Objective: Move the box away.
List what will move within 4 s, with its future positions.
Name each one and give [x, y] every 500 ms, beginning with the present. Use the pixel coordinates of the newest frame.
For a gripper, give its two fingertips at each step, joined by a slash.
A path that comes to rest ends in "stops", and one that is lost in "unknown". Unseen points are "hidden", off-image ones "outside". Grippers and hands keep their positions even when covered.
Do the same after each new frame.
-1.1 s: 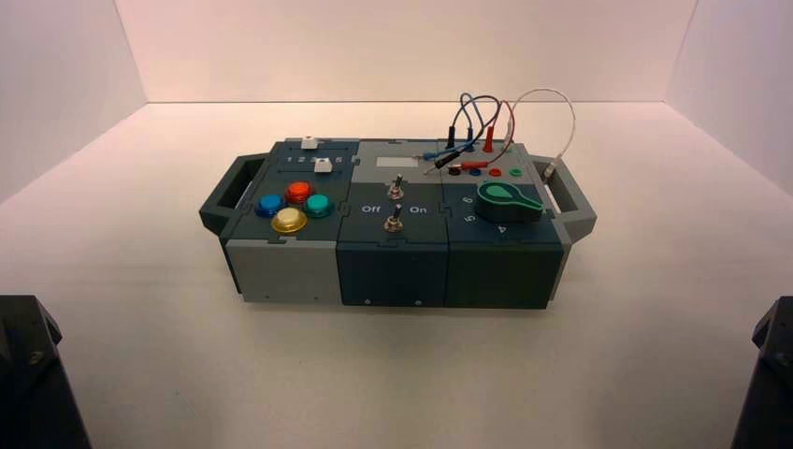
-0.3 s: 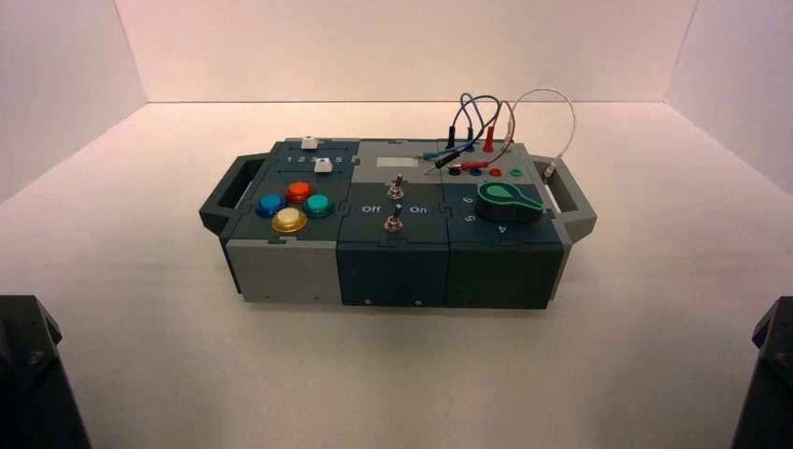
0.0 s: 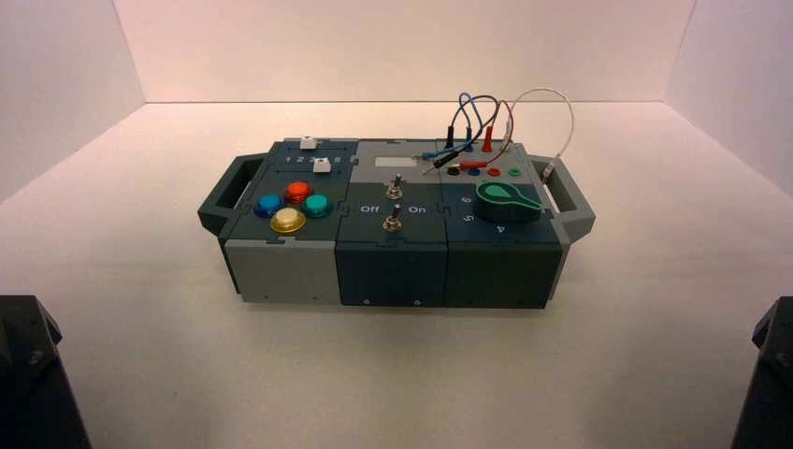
control box: [396, 217] [396, 217] [396, 217] [396, 217] [396, 217] [396, 217] [396, 215] [398, 200] [403, 175]
robot's left gripper: outside outside [226, 135]/[226, 135] [263, 198]/[264, 198] [287, 226]/[287, 226] [290, 267]/[291, 267] [295, 283]/[296, 283] [313, 260]/[313, 260] [311, 216]/[311, 216]
robot's right gripper: outside outside [539, 84]/[539, 85] [503, 213]/[504, 213] [483, 250]/[483, 250] [481, 267]/[482, 267] [474, 266]/[474, 266] [475, 251]/[475, 251] [489, 194]/[490, 194]

